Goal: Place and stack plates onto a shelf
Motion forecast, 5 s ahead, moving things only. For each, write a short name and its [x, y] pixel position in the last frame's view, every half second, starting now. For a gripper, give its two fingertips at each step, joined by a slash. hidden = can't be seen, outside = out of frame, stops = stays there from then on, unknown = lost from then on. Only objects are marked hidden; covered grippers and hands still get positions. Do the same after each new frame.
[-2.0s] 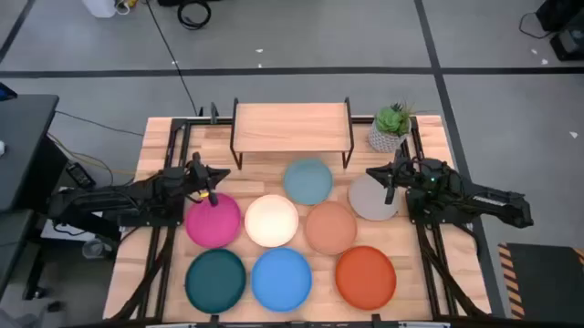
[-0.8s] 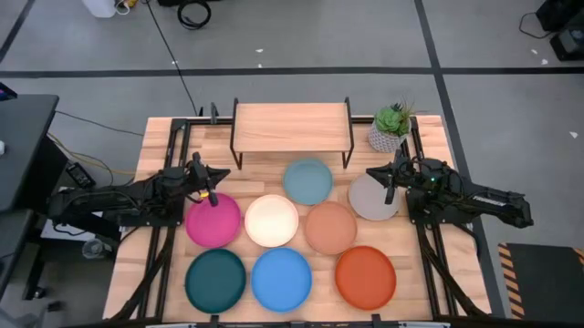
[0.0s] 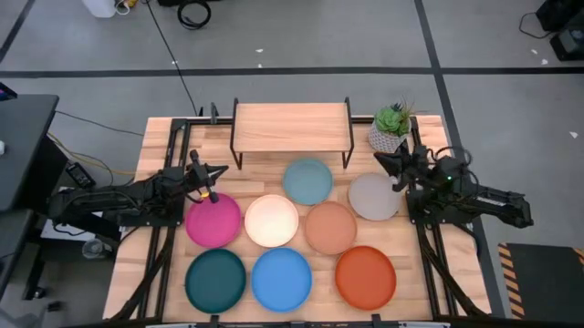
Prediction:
terracotta plate: [330, 228] [330, 228] [330, 228] [330, 228] [330, 228] [330, 228] [327, 227] [320, 225] [313, 140] [322, 127] [319, 126]
robot's left gripper: [229, 166]/[230, 167] [229, 161]/[229, 162] [211, 148]/[211, 148] [209, 139]/[209, 140] [217, 143]/[217, 148] [215, 148]/[211, 153] [215, 148]/[211, 153] [214, 147]/[211, 153] [214, 145]/[211, 151] [214, 144]/[211, 149] [226, 151]/[224, 155]
robot's right gripper: [376, 152]/[376, 151] [386, 142]/[386, 142] [363, 157]/[363, 157] [350, 195]/[351, 195] [340, 212]/[341, 204] [338, 210]/[339, 201] [336, 205]/[336, 204] [324, 195]/[324, 195] [333, 118]/[333, 118] [340, 110]/[342, 109] [335, 111]/[338, 107]

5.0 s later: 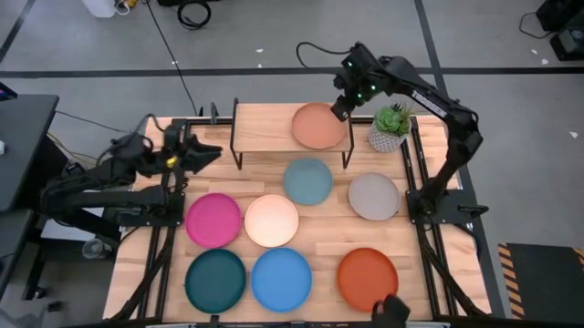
cream plate: [271, 220] [271, 220] [271, 220] [271, 220] [274, 221] [287, 200] [301, 157] [316, 123] [321, 120] [321, 125] [321, 125]
robot's left gripper: [226, 151]/[224, 155] [238, 208]/[239, 213] [241, 204]/[247, 209] [249, 208]/[255, 211] [256, 210]/[256, 210] [270, 184]/[271, 185] [281, 139]/[281, 139] [295, 108]/[295, 109] [298, 108]/[299, 109] [293, 98]/[299, 103] [296, 150]/[298, 159]
robot's right gripper: [335, 111]/[338, 107] [332, 142]/[335, 137] [327, 147]/[329, 142] [326, 149]/[328, 143] [325, 149]/[327, 143] [338, 132]/[341, 127] [347, 124]/[350, 120] [349, 122]/[352, 117] [349, 121]/[352, 117] [350, 121]/[352, 117] [348, 117]/[351, 112]

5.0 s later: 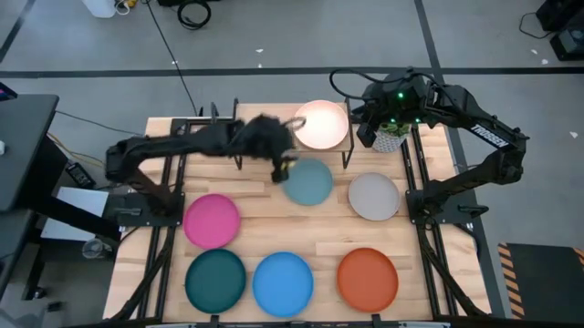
robot's left gripper: [296, 150]/[298, 159] [247, 187]/[249, 194] [223, 188]/[227, 194] [220, 197]/[223, 202] [225, 192]/[228, 197] [218, 197]/[221, 203] [215, 203]/[218, 208] [227, 199]/[230, 203] [217, 196]/[222, 201] [210, 195]/[215, 200] [207, 196]/[210, 202]
robot's right gripper: [348, 117]/[351, 112] [338, 121]/[341, 117] [306, 142]/[309, 138] [287, 152]/[289, 149] [289, 147]/[292, 144] [285, 140]/[288, 136] [306, 130]/[309, 125] [337, 127]/[339, 122] [334, 139]/[335, 133] [332, 127]/[334, 121] [332, 123]/[334, 118]

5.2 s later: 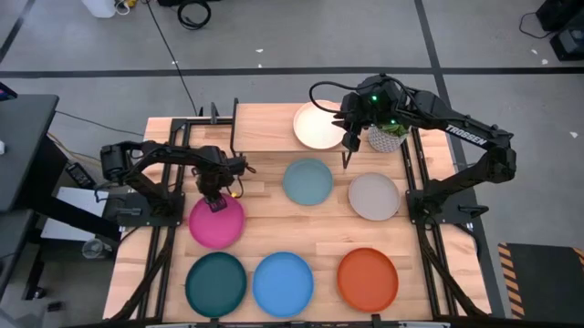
magenta plate: [216, 221] [216, 220] [225, 225] [256, 204] [275, 131] [280, 99] [275, 100] [272, 114] [268, 120] [263, 125] [263, 125]
robot's left gripper: [206, 197]/[209, 203] [206, 196]/[209, 202] [214, 204]/[214, 205] [235, 187]/[236, 187] [251, 129]/[252, 129] [259, 104]/[259, 104] [257, 97]/[257, 97] [246, 110]/[246, 110] [239, 109]/[246, 111] [261, 118]/[263, 123] [262, 124]/[263, 129]
robot's right gripper: [332, 123]/[334, 118] [331, 125]/[332, 120] [331, 126]/[332, 121] [336, 122]/[338, 116] [349, 105]/[351, 99] [354, 106]/[357, 101] [352, 105]/[354, 100] [346, 108]/[348, 103] [346, 106]/[348, 102] [341, 124]/[343, 120] [341, 147]/[342, 144]

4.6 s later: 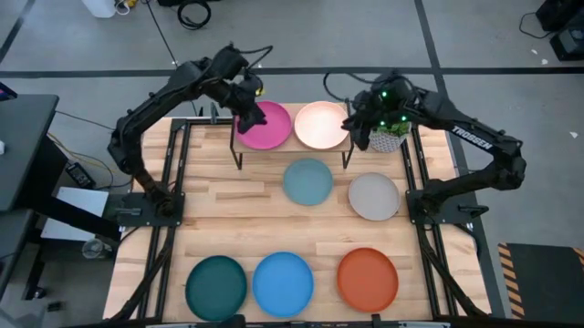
gray plate: [374, 197] [374, 197] [374, 197] [374, 197] [374, 197] [374, 197] [374, 197] [374, 197] [374, 195] [373, 192] [365, 185]
robot's left gripper: [265, 118]/[267, 124] [257, 120]/[259, 125] [237, 108]/[239, 113] [233, 88]/[234, 93] [230, 86]/[229, 91] [226, 95]/[223, 101] [227, 94]/[225, 100] [228, 92]/[226, 97] [228, 93]/[226, 98] [229, 94]/[228, 99] [225, 90]/[223, 95]
robot's right gripper: [341, 128]/[342, 124] [342, 151]/[343, 147] [337, 162]/[339, 159] [347, 174]/[348, 170] [357, 183]/[360, 175] [356, 193]/[361, 184] [362, 212]/[366, 202] [354, 217]/[357, 207] [358, 219]/[361, 210] [363, 216]/[363, 214] [356, 213]/[356, 212]

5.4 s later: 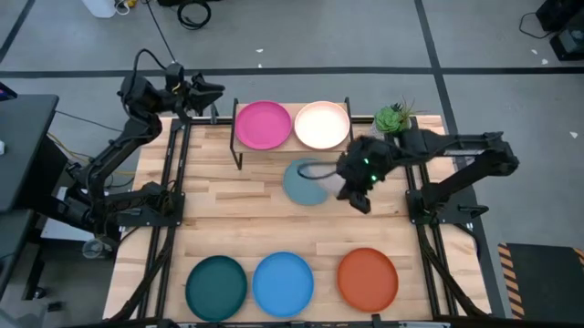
gray plate: [341, 169] [312, 127] [320, 118] [323, 115] [320, 116] [322, 120] [323, 125] [319, 128] stops
robot's left gripper: [225, 88]/[222, 93] [222, 84]/[219, 89] [223, 95]/[219, 100] [224, 97]/[220, 100] [222, 97]/[218, 101] [226, 86]/[225, 89] [215, 120]/[219, 123] [223, 141]/[226, 145] [232, 161]/[235, 167] [241, 162]/[244, 167] [253, 186]/[255, 192]
robot's right gripper: [337, 198]/[337, 197] [315, 152]/[315, 151] [316, 136]/[316, 134] [325, 137]/[325, 136] [328, 139]/[328, 138] [331, 136]/[331, 135] [326, 137]/[326, 133] [322, 148]/[321, 143] [316, 144]/[315, 136] [317, 139]/[317, 130] [320, 124]/[321, 115]

